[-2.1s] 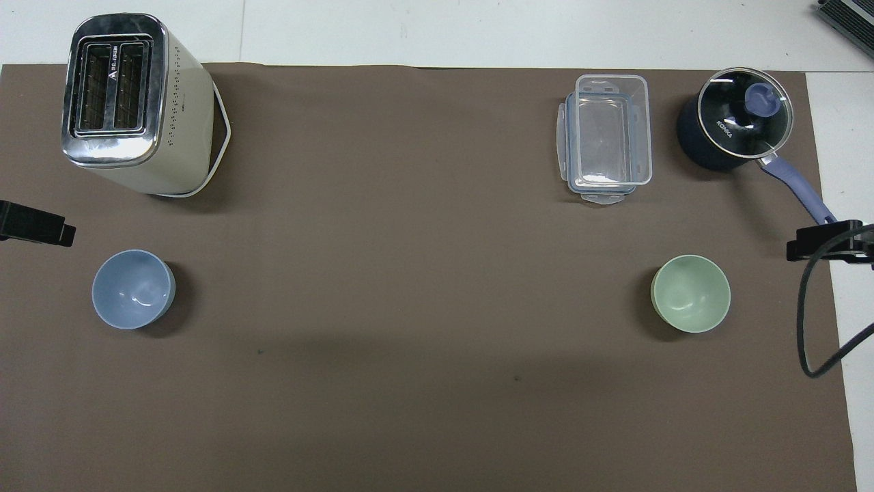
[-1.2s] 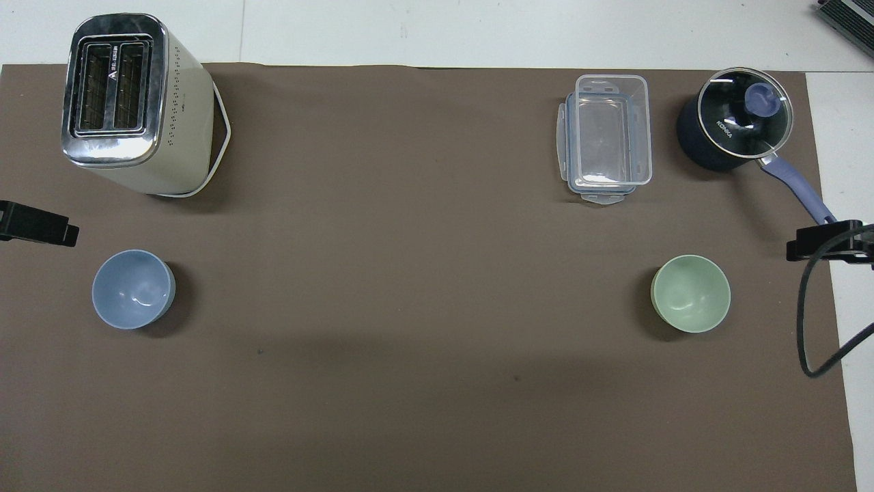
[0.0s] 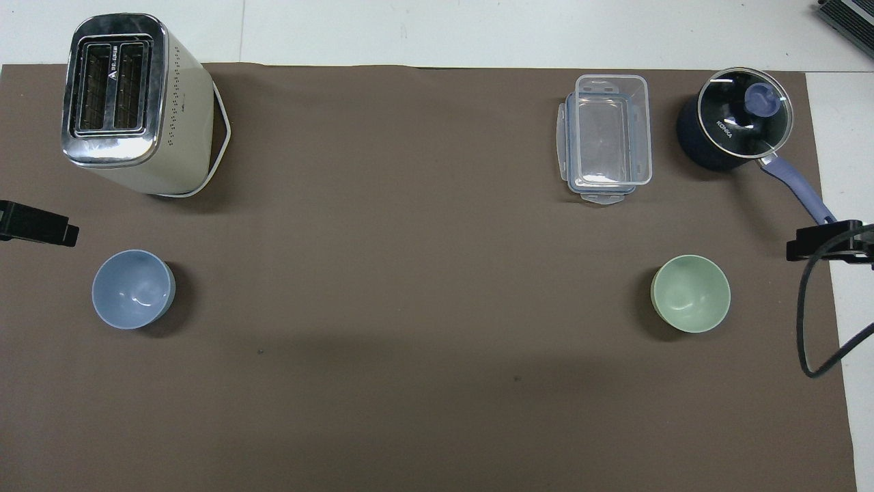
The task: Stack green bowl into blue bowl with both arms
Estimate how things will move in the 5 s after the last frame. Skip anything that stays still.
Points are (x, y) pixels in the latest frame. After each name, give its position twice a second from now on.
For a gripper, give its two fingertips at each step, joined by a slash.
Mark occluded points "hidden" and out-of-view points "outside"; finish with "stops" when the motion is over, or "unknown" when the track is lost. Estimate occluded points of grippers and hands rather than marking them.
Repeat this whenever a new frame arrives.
robot's left gripper: (66, 234)/outside (66, 234)/outside (66, 234)/outside (65, 234)/outside (54, 237)/outside (60, 249)/outside (69, 258)/(7, 254) (87, 272)/(33, 269) (94, 277)/(47, 274) (114, 278)/(71, 276) (118, 279)/(90, 279)

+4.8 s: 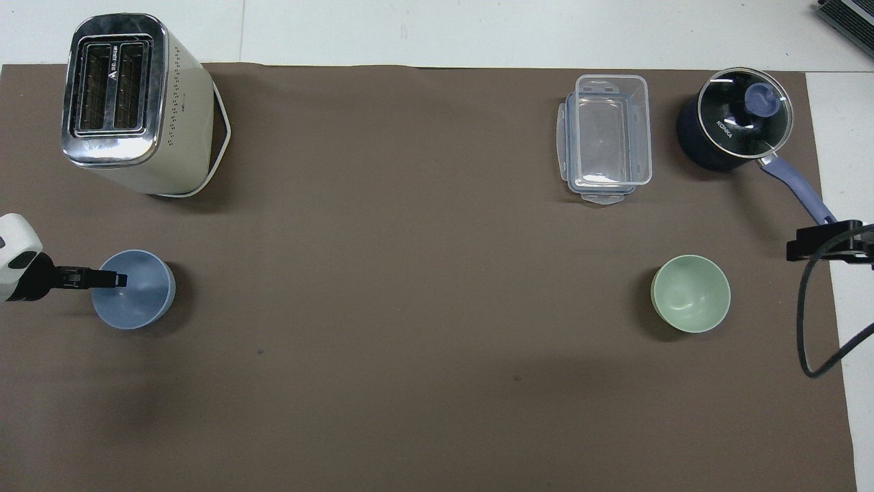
blue bowl: (134, 290) (135, 290) (135, 283) (150, 281) (249, 279) (328, 295) (372, 302) (394, 304) stops
robot's left gripper: (120, 279)/(79, 278) (110, 279)/(102, 279) (105, 278)/(103, 278) (119, 274)/(118, 273) (220, 272)/(218, 272) (305, 287)/(303, 287) (342, 302)/(340, 302) (359, 303)/(358, 304) (369, 303)/(364, 303) (384, 297)/(347, 301) (315, 264)/(259, 265)

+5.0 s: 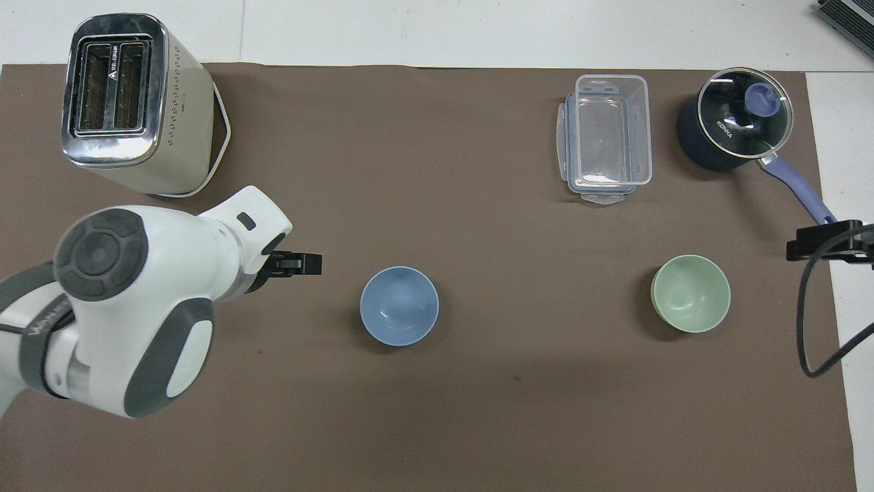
green bowl: (691, 294) (691, 294) (691, 294) (691, 294) (691, 294) (691, 294) (690, 298) (682, 275) (609, 264) (493, 270) (414, 286)
robot's left gripper: (308, 262)/(250, 262) (163, 230)/(91, 221) (81, 238)/outside (77, 228)/outside (71, 234)/outside (79, 239)/outside stops
robot's right gripper: (873, 259)/(794, 251) (861, 258)/(783, 251) (781, 237)/(723, 247) (751, 264)/(704, 278) (744, 287)/(700, 299) (729, 293)/(709, 298) (722, 292)/(719, 292) (727, 268)/(725, 269) (655, 252)/(652, 252) (536, 269)/(533, 269) (447, 292)/(444, 292)

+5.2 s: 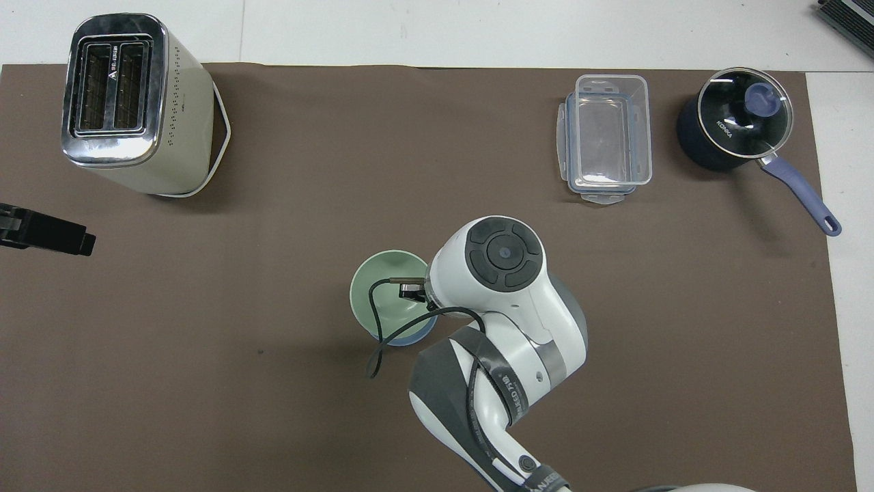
robot's left gripper: (83, 243)/(1, 229) (83, 243)/(1, 229) (83, 243)/(1, 229) (84, 243)/(3, 229) (83, 243)/(2, 229) (83, 243)/(1, 229) (83, 243)/(1, 229) (83, 243)/(1, 229) (83, 243)/(1, 229) (84, 244)/(2, 230) (85, 262)/(5, 249)
robot's right gripper: (434, 299)/(431, 299) (433, 302)/(430, 302) (433, 303)/(430, 302) (435, 303)/(429, 302) (456, 300)/(411, 295) (548, 245)/(491, 237) (622, 232)/(559, 216) (725, 242)/(650, 226) (851, 255)/(770, 244) outside/(810, 249) outside/(807, 257)

